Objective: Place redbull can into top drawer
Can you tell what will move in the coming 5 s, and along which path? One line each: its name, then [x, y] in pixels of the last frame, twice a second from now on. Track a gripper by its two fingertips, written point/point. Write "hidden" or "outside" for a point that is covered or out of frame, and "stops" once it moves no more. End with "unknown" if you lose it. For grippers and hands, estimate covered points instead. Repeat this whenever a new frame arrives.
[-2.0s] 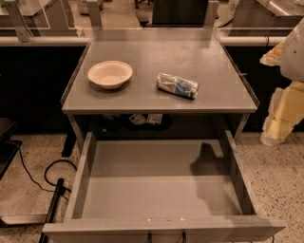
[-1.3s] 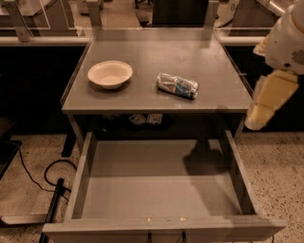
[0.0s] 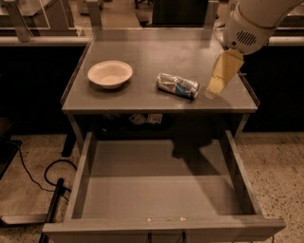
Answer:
robot gripper: [210, 96]/[214, 83] [185, 97]/[190, 83] [177, 97]/[182, 83] [178, 96]/[183, 80] [179, 96]/[184, 80] [175, 99]/[181, 82] [175, 103]/[181, 85] [177, 107]/[183, 88] [178, 108]/[183, 88] [180, 105]/[185, 89] [181, 101]/[186, 89]

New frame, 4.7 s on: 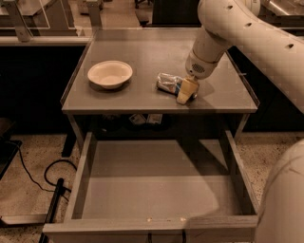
silver and blue Red Bull can: [178, 86] [177, 86] [180, 86] [186, 88] [190, 92] [186, 119] [185, 130] [186, 135] [175, 153] [160, 173] [156, 184]
robot gripper: [181, 103]/[185, 89] [182, 100]/[186, 89] [187, 98]/[190, 88] [195, 103]/[198, 92] [199, 107]/[203, 96] [194, 135]/[198, 124] [193, 146]/[197, 135] [193, 151]/[197, 140] [181, 168]/[185, 157] [166, 187]/[171, 177] [161, 197]/[166, 187]

